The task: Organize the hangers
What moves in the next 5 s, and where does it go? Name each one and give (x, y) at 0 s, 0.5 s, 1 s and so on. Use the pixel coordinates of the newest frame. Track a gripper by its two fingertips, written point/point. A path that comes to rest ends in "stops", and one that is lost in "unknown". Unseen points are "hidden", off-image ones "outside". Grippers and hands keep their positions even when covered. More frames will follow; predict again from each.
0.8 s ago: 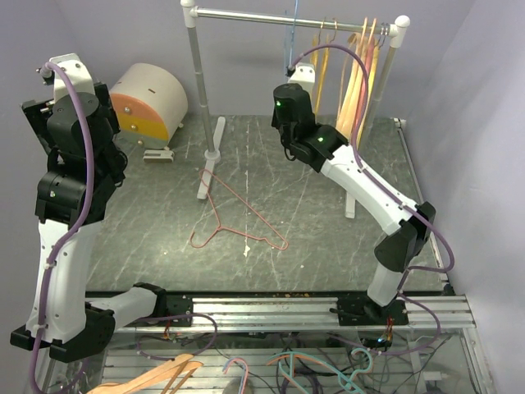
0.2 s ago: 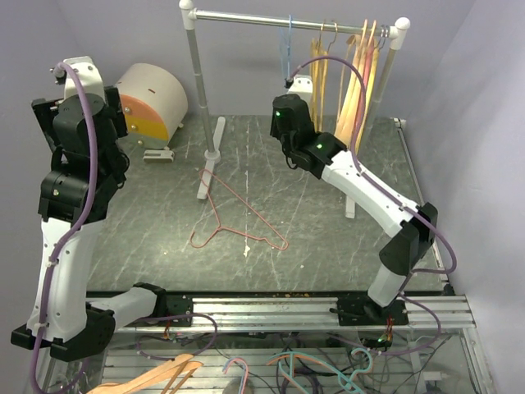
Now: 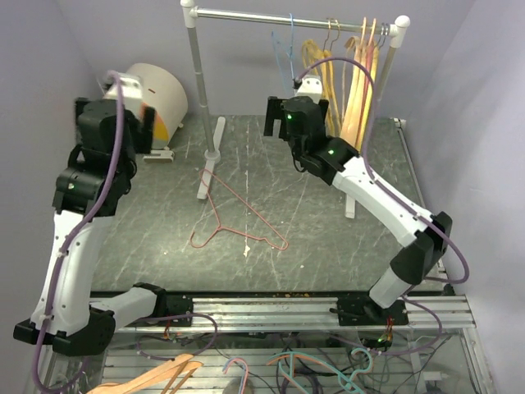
blue wire hanger: (286, 66) (287, 70) (286, 76) (287, 81) stops
pink wire hanger: (235, 219) (235, 219) (235, 219) (235, 219) (237, 220) (240, 224) (243, 222) (247, 219) (255, 219) (267, 217) (259, 201)
robot's left gripper: (93, 124)/(135, 129) (153, 166)/(179, 183) (194, 217)/(207, 241) (207, 222)/(216, 241) (213, 230)/(218, 240) (216, 233)/(216, 233) (220, 216)/(220, 216) (217, 220)/(217, 220) (220, 217)/(220, 217) (235, 168)/(246, 197) (88, 66)/(142, 89)
robot's right gripper: (271, 117)/(305, 119) (275, 124)/(310, 121) (280, 151)/(312, 140) (279, 162)/(310, 150) (280, 160)/(311, 149) (295, 185)/(324, 171) (260, 281)/(276, 251) (250, 263)/(265, 237) (256, 244)/(260, 236) (259, 244)/(263, 237) (252, 236)/(259, 229)

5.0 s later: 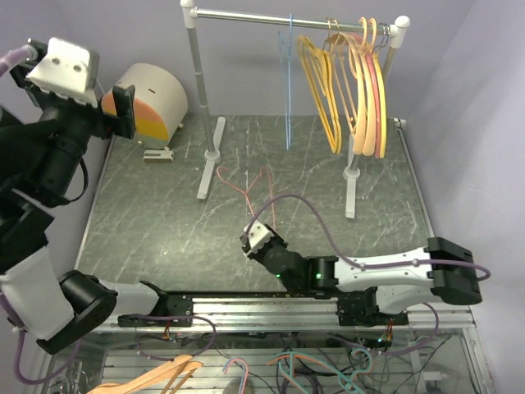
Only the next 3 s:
pink wire hanger: (258, 199) (252, 166) (254, 113) (254, 68) (250, 59) (247, 65) (243, 71)
robot's left gripper: (81, 65)/(137, 85) (45, 81)/(101, 82) (19, 80)/(79, 75) (27, 80)/(86, 77) (29, 81)/(87, 78) (28, 82)/(85, 78) (24, 86)/(81, 81)
robot's right gripper: (251, 235)/(258, 228) (242, 220)/(250, 212) (242, 145)/(253, 141) (234, 85)/(246, 83) (234, 83)/(246, 82) (235, 105)/(245, 103) (231, 110)/(266, 103)

